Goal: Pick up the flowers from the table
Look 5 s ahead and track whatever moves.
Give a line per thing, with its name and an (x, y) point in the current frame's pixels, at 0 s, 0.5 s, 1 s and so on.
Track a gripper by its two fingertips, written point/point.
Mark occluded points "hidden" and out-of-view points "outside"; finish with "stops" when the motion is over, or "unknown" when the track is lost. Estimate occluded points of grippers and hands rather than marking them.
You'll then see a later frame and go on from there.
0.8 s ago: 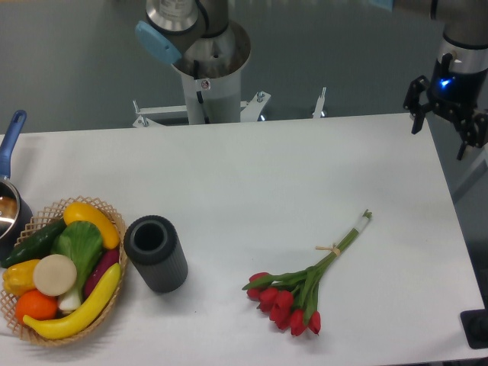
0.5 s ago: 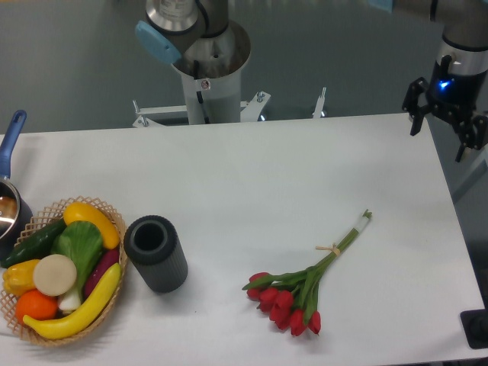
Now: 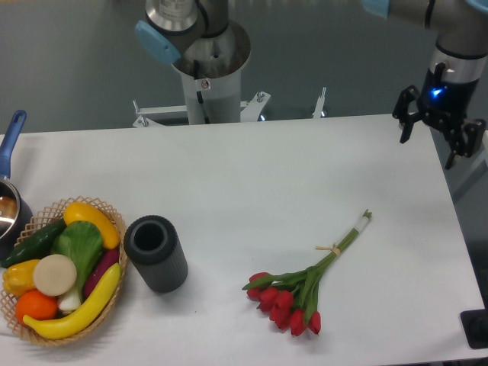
red tulip bouquet: (303, 281) (303, 281) (303, 281) (303, 281) (303, 281) (303, 281) (303, 281) (303, 281) (306, 286) (314, 293) (331, 302)
gripper: (446, 166)/(404, 143) (426, 181)/(384, 161) (392, 210)/(351, 189) (378, 231)/(340, 209) (358, 255)/(322, 231) (342, 273)/(308, 249) (336, 279)/(304, 256) (328, 276)/(309, 263) (326, 275)/(316, 268) (332, 274)/(325, 270) (351, 279)/(343, 275)

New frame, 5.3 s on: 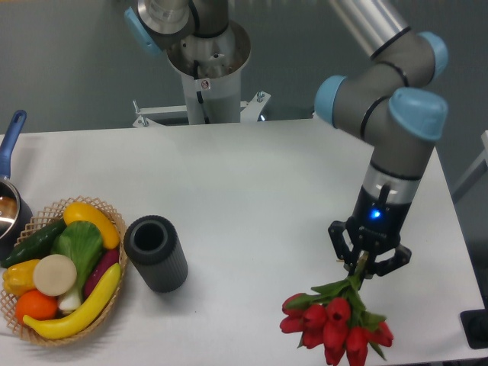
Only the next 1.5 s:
red tulip bouquet: (343, 308) (367, 290) (393, 256) (402, 247)
gripper: (360, 287)/(350, 283) (373, 270)/(362, 266) (387, 248)/(375, 243) (390, 247)/(378, 242)

